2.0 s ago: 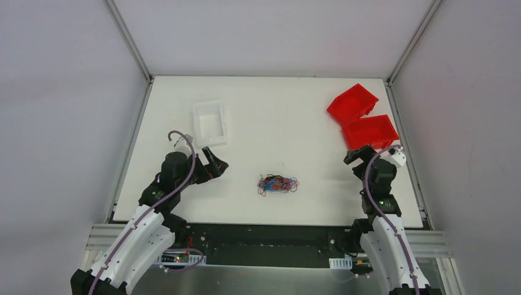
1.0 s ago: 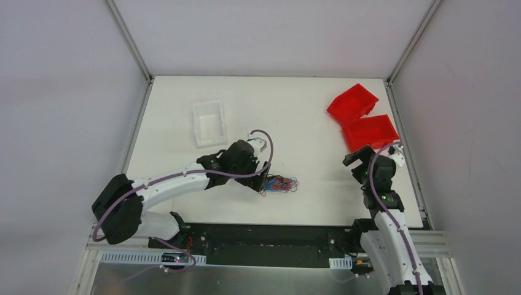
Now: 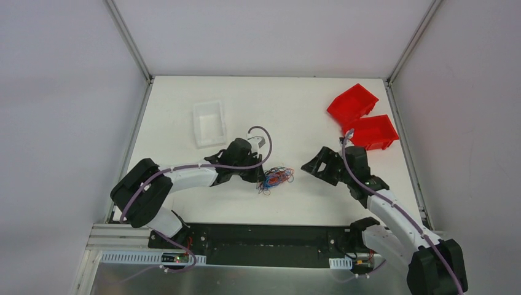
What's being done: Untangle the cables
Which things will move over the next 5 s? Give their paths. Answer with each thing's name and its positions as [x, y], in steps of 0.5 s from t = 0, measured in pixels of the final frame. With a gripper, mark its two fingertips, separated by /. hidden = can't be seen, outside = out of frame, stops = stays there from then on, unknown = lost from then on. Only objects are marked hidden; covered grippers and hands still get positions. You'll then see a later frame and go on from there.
blue cable: [273, 180] [272, 180] [272, 181] [273, 181] [275, 179] [267, 169] [262, 168] [257, 169] stops
blue cable: [277, 179] [276, 180] [275, 181] [276, 180] [277, 178] [287, 167] [286, 169] [281, 171] [273, 174] stops
black cable: [270, 177] [270, 177] [270, 178] [269, 177] [268, 176] [255, 166] [241, 166] [238, 167] [243, 170] stops
orange cable: [278, 178] [277, 177] [276, 178] [276, 177] [277, 176] [278, 168] [279, 169] [273, 171] [265, 173] stops
robot's left gripper: [266, 178]/[266, 178] [265, 179]/[265, 180] [258, 176]/[266, 177] [261, 166]/[271, 167] [270, 174]/[270, 174] [246, 165]/[246, 165] [226, 164]/[226, 164] [225, 166]/[225, 166] [234, 167]/[234, 167] stops
robot's right gripper: [302, 167]/[315, 174] [283, 173]/[295, 180] [280, 181]/[282, 182] [286, 177]/[286, 177] [289, 177]/[289, 177] [328, 165]/[328, 165] [345, 168]/[345, 168] [335, 164]/[341, 169] [298, 171]/[314, 177] [273, 175]/[288, 175] [284, 173]/[284, 173]

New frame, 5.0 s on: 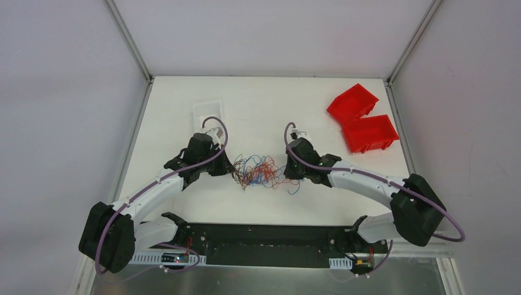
blue cable: [255, 170] [254, 163] [254, 165] [239, 169] [239, 170] [245, 170] [251, 173] [251, 174] [255, 174] [273, 169] [296, 172]
blue cable: [273, 175] [282, 166] [298, 165] [287, 171] [284, 174] [285, 176] [285, 175] [285, 174] [287, 174] [299, 173] [312, 175]
black cable: [243, 170] [231, 165] [225, 165] [214, 167] [223, 167] [237, 166] [241, 165] [242, 165] [246, 166] [261, 162] [282, 161]
orange cable: [265, 173] [265, 165] [277, 165] [260, 170] [257, 172] [260, 173] [260, 173] [259, 172] [260, 174] [278, 170] [292, 172]
robot's left gripper: [235, 168]/[235, 168] [218, 165]/[218, 165] [206, 167]/[206, 167] [192, 167]/[192, 167] [210, 164]/[211, 163] [231, 159]/[232, 159] [232, 159]/[232, 159] [236, 160]/[236, 160] [236, 159]/[236, 159] [232, 156]/[232, 156] [215, 158]/[215, 158]
robot's right gripper: [285, 172]/[285, 172] [321, 162]/[321, 162] [355, 161]/[355, 161] [372, 170]/[372, 170] [326, 156]/[339, 164] [267, 162]/[283, 163] [247, 173]/[262, 172] [236, 168]/[248, 164] [251, 164]/[251, 164] [282, 156]/[282, 156] [328, 155]/[328, 155]

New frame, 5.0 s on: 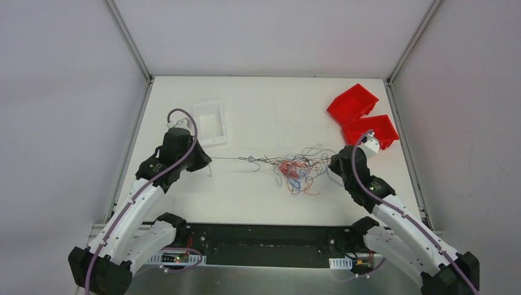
blue cable: [298, 172] [300, 172] [299, 170] [293, 167] [288, 165] [286, 162] [281, 159] [281, 159] [280, 160] [279, 160] [273, 144]
black cable: [283, 161] [292, 154] [292, 151] [283, 152] [277, 154] [279, 157] [281, 158] [284, 158] [282, 161] [280, 161] [274, 154]
robot's left gripper: [211, 158]/[211, 158] [188, 163]/[197, 159] [227, 159]/[246, 160] [255, 147]/[269, 153] [277, 145]/[287, 156] [278, 146]/[278, 146] [267, 146]/[267, 146] [263, 150]/[263, 150] [262, 151]/[262, 151] [263, 150]/[263, 150] [254, 126]/[254, 126]
robot's right gripper: [333, 157]/[333, 157] [343, 163]/[343, 163] [310, 146]/[310, 146] [298, 135]/[298, 135] [290, 132]/[290, 132] [292, 132]/[292, 132] [303, 146]/[303, 146] [307, 148]/[307, 148] [302, 152]/[314, 158] [285, 168]/[302, 172] [295, 165]/[300, 167]

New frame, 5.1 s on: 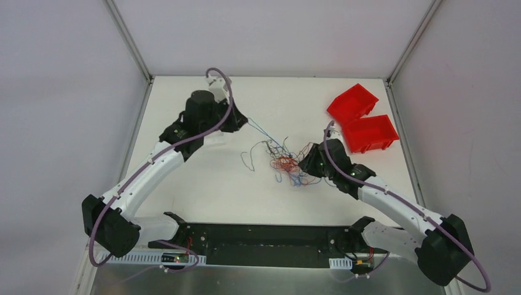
blue cable: [272, 141] [245, 124] [224, 118] [215, 96] [202, 81] [213, 98] [206, 80] [200, 82] [202, 103] [211, 115] [211, 121]
blue cable: [309, 175] [324, 171] [332, 176] stops
black cable: [273, 153] [299, 150] [315, 150] stops
orange cable: [288, 165] [314, 161] [327, 165] stops
robot's left gripper: [247, 118]/[247, 118] [220, 103]/[220, 103] [207, 98]/[207, 98] [184, 59]/[184, 59] [181, 52]/[181, 52] [190, 87]/[190, 87] [178, 51]/[178, 51] [175, 61]/[175, 61] [186, 83]/[186, 83] [200, 114]/[200, 114] [211, 127]/[211, 127]
robot's right gripper: [300, 164]/[304, 165] [341, 163]/[341, 163] [346, 162]/[346, 162] [346, 158]/[346, 158] [341, 161]/[341, 161] [337, 162]/[337, 162] stops

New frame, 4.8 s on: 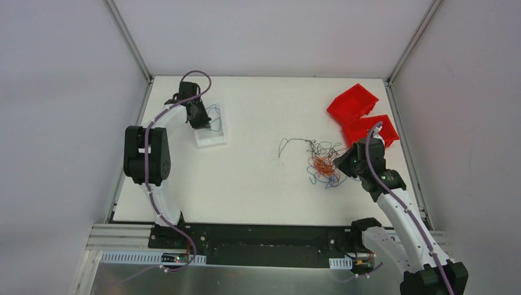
blue cable: [331, 177] [323, 178] [295, 178] [275, 183] [269, 184] [269, 184] [269, 184] [268, 181] [267, 176] [271, 175] [284, 175]
black cable: [316, 150] [304, 149] [262, 147] [243, 156] [237, 157] [238, 156] [235, 152] [227, 141] [224, 133] [231, 128] [273, 140]
orange cable: [325, 166] [313, 165] [268, 160] [246, 168] [240, 170] [240, 170] [241, 170] [235, 164] [229, 153] [242, 151] [285, 156]
robot's left gripper: [209, 125]/[209, 125] [205, 111]/[215, 107] [218, 110]/[232, 107] [225, 132]/[239, 130] [230, 147]/[242, 146] [241, 145]/[241, 145] [241, 135]/[241, 135] [204, 105]/[204, 105] [216, 102]/[216, 102] [229, 98]/[229, 98] [194, 82]/[194, 82]
robot's right gripper: [335, 161]/[335, 161] [319, 163]/[319, 163] [286, 136]/[296, 138] [291, 165]/[305, 168] [277, 169]/[292, 172] [262, 175]/[277, 177] [241, 166]/[255, 166] [287, 169]/[287, 169] [269, 163]/[289, 163] [242, 148]/[257, 145] [294, 156]/[294, 156]

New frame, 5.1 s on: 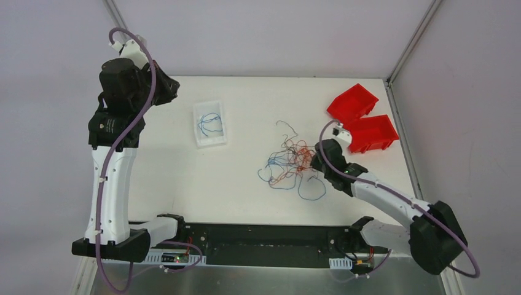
blue cable: [288, 174] [309, 181] [309, 185] [309, 187] [309, 187] [312, 186] [319, 182] [326, 183] stops
black cable: [289, 145] [314, 137] [296, 140] [289, 144] [288, 143] [299, 137] [267, 130] [240, 131] [240, 135] [238, 128] [240, 122]
orange cable: [300, 158] [313, 162] [302, 161] [297, 163] [297, 161] [309, 156] [332, 161] [345, 168] [335, 171] [329, 173] [330, 172]
robot's left gripper: [179, 82]/[179, 82] [215, 108]/[235, 108] [242, 126]/[259, 129] [256, 135]/[270, 146] [265, 128]/[277, 139] [263, 125]/[263, 125] [221, 115]/[221, 115] [197, 114]/[197, 114] [208, 106]/[208, 106] [208, 92]/[208, 92] [204, 84]/[204, 84]
robot's right gripper: [314, 157]/[314, 157] [319, 152]/[319, 152] [305, 148]/[305, 148] [299, 145]/[299, 145] [295, 147]/[295, 147] [317, 141]/[317, 141] [349, 151]/[349, 151] [365, 159]/[365, 159] [321, 150]/[337, 160] [261, 161]/[275, 156] [244, 149]/[244, 149]

